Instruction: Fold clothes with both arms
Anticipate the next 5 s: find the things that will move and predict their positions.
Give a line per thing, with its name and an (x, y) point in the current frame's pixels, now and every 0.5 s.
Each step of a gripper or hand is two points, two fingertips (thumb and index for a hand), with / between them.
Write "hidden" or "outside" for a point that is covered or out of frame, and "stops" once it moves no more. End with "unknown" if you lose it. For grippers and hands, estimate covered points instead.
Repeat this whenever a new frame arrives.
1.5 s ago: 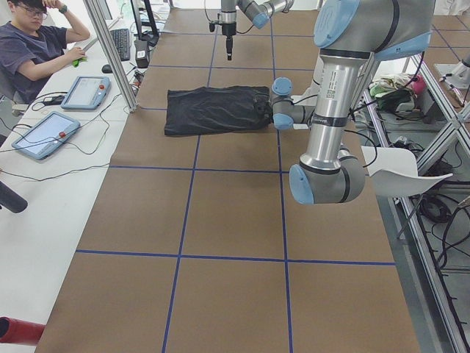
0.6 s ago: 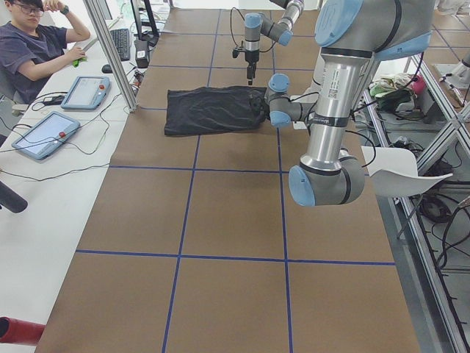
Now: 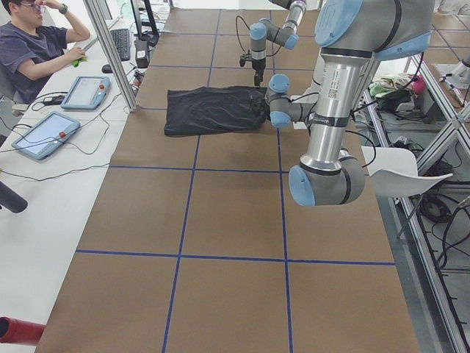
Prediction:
robot's right gripper: (259, 89)/(261, 81) (260, 92)/(263, 83) (262, 93)/(264, 84) (263, 94)/(265, 86) (263, 94)/(265, 87) (263, 94)/(265, 88) (264, 93)/(264, 90) (263, 89)/(263, 89) (268, 87)/(268, 87) (274, 85)/(274, 85) (274, 81)/(274, 81)

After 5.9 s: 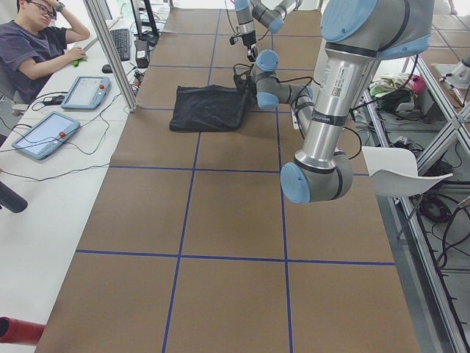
black T-shirt: (213, 106) (206, 106) (200, 105) (196, 105) stops
robot's left gripper: (237, 88)/(237, 87) (203, 89)/(202, 89) (181, 101)/(181, 101) (173, 110)/(172, 109) (172, 107)/(172, 106) (172, 107)/(172, 106) (167, 113)/(161, 97) (168, 120)/(162, 102) (169, 148)/(169, 128) (166, 184)/(173, 164) (164, 204)/(175, 184)
robot's right gripper: (249, 65)/(249, 65) (219, 61)/(220, 61) (194, 65)/(195, 65) (184, 70)/(184, 70) (182, 72)/(183, 72) (184, 75)/(184, 74) (178, 73)/(184, 69) (181, 81)/(186, 74) (174, 65)/(178, 58) (188, 39)/(188, 31) (201, 22)/(201, 15)

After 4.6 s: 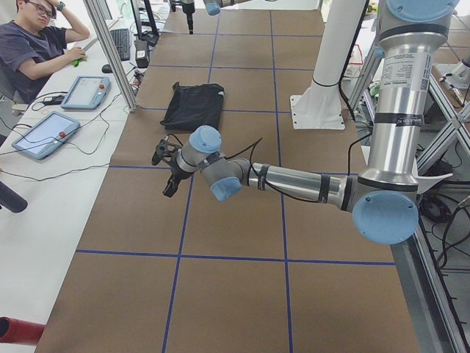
human hand on the left: (45, 4)/(37, 1) (44, 4)/(37, 0) (44, 3)/(37, 0) (42, 5)/(36, 2) (35, 17)/(29, 11) stops
robot's left gripper: (166, 188)/(174, 168) (164, 204)/(175, 184) (163, 205)/(174, 185) (170, 225)/(183, 207) (179, 245)/(195, 226) (191, 248)/(204, 226) (200, 258)/(212, 234) (200, 258)/(211, 234) (196, 257)/(208, 233) (196, 257)/(208, 233) (197, 255)/(205, 229)
robot's right gripper: (190, 37)/(189, 29) (202, 20)/(202, 14) (214, 13)/(214, 7) (229, 10)/(229, 4) (234, 11)/(234, 5) (238, 11)/(239, 5) (241, 9)/(243, 3) (242, 5)/outside (239, 6)/outside stops

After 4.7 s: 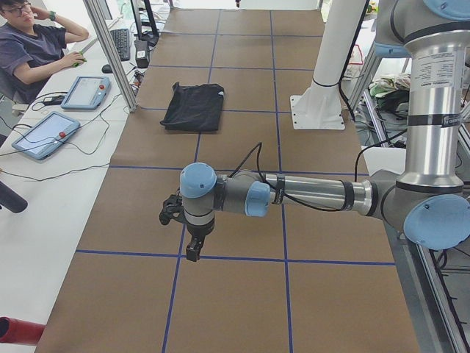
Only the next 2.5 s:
robot's left gripper: (197, 257)/(207, 232) (197, 252)/(205, 227) (198, 250)/(205, 225) stops

